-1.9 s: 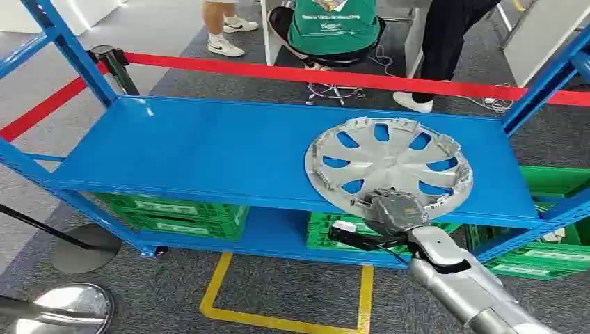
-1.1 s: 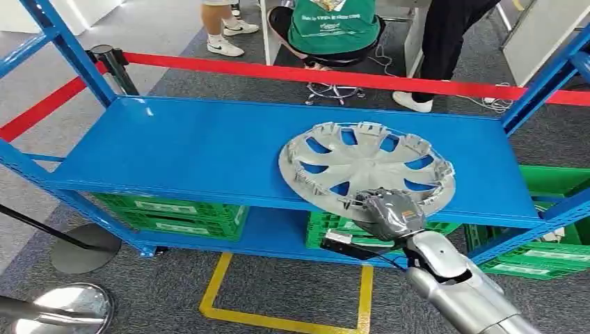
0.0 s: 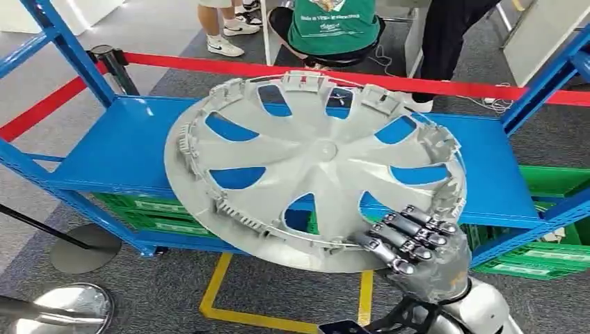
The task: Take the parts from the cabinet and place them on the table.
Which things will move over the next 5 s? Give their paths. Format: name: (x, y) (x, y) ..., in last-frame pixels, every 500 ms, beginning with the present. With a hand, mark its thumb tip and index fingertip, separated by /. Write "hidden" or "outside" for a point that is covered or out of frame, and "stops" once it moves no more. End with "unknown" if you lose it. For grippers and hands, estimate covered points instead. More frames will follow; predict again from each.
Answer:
grey plastic hubcap: (315, 173) (333, 161) (361, 154) (354, 161) (351, 162) (347, 163) (348, 165) (345, 165) (336, 163) (328, 161) (328, 158)
right robot hand: (366, 247)/(354, 237) (380, 244)/(368, 234) (388, 232)/(382, 215) (381, 232)/(374, 216) (376, 231)/(369, 215) (374, 232)/(367, 216) (374, 231)/(367, 216) (370, 230)/(363, 214) (361, 227)/(355, 211) (352, 223)/(346, 206) (349, 216)/(345, 197)

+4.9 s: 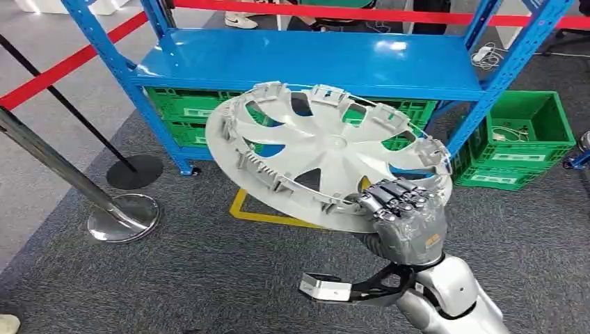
grey plastic hubcap: (328, 158) (328, 159) (328, 160) (328, 158) (328, 155) (322, 157) (312, 159) (298, 160) (292, 165) stops
right robot hand: (349, 216)/(346, 197) (348, 215)/(345, 197) (347, 215)/(343, 196) (345, 214)/(341, 196) (343, 213)/(339, 196) (337, 214)/(331, 197) (328, 214)/(321, 199) (313, 212)/(306, 197) (309, 215)/(301, 200) stops

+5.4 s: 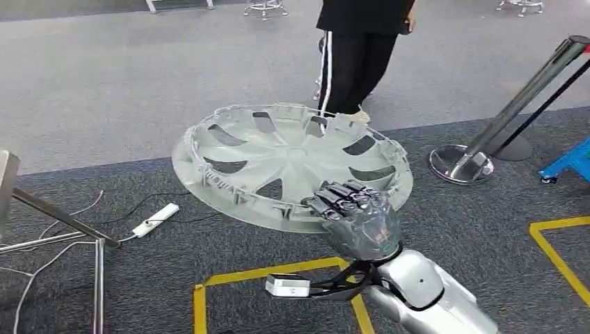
grey plastic hubcap: (292, 169) (296, 169) (300, 170) (297, 173) (296, 173) (290, 176) (290, 176) (288, 177) (289, 181) (298, 184) (307, 178)
right robot hand: (310, 216)/(301, 201) (314, 219)/(305, 204) (314, 219)/(306, 204) (311, 220)/(303, 205) (309, 218)/(301, 204) (306, 221)/(297, 207) (306, 219)/(297, 205) (305, 220)/(296, 205) (305, 220)/(295, 205) (312, 214)/(302, 199) (321, 203)/(312, 187)

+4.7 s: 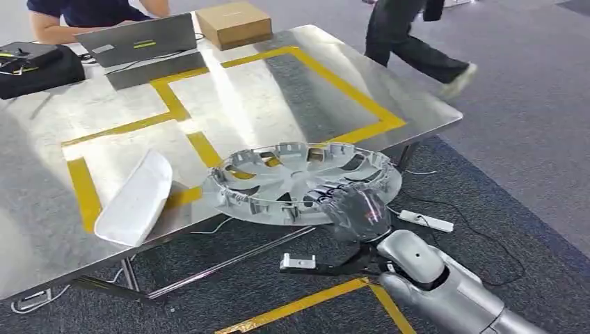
grey plastic hubcap: (302, 185) (310, 174) (325, 162) (334, 149) (325, 139) (308, 135) (301, 137) (301, 138) (309, 136) (319, 134) (321, 137)
right robot hand: (316, 210)/(307, 195) (324, 197)/(315, 183) (338, 185)/(331, 170) (352, 172)/(346, 158) (336, 160)/(328, 146) (308, 155)/(300, 143) (297, 158)/(289, 145) (295, 158)/(286, 145) (303, 157)/(295, 144) (314, 156)/(306, 143) (319, 160)/(310, 147)

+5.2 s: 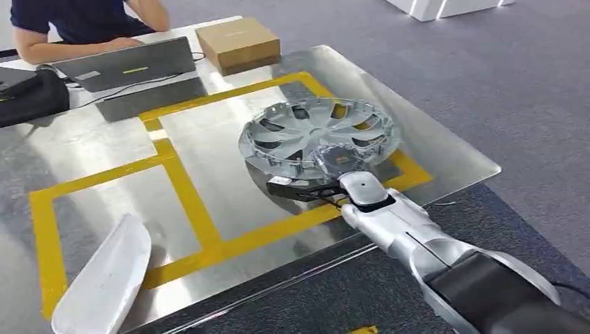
grey plastic hubcap: (320, 139) (319, 142) (316, 143) (322, 146) (315, 147) (308, 137) (309, 122) (326, 107) (331, 91) (332, 74) (322, 59)
right robot hand: (319, 162)/(311, 149) (315, 165)/(307, 152) (305, 173)/(301, 144) (298, 177)/(298, 146) (292, 180)/(294, 148) (286, 182)/(291, 150) (280, 183)/(288, 150) (281, 195)/(294, 164) (293, 199)/(306, 170) (307, 201)/(321, 173) (336, 208)/(355, 184)

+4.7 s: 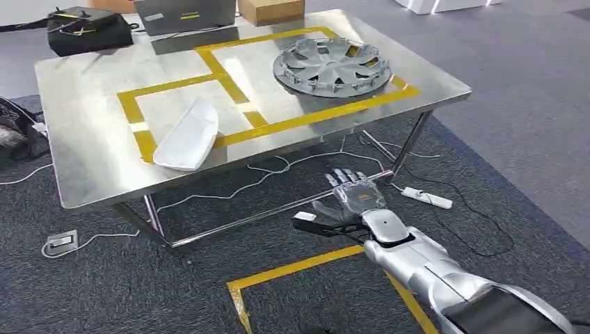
grey plastic hubcap: (332, 67) (315, 54) (328, 47) (329, 39) (330, 31) (327, 22) (343, 18) (379, 19) (455, 25) (530, 41) (589, 54)
right robot hand: (313, 202)/(326, 174) (352, 212)/(374, 190) (406, 281)/(425, 263) outside outside outside outside outside outside outside outside

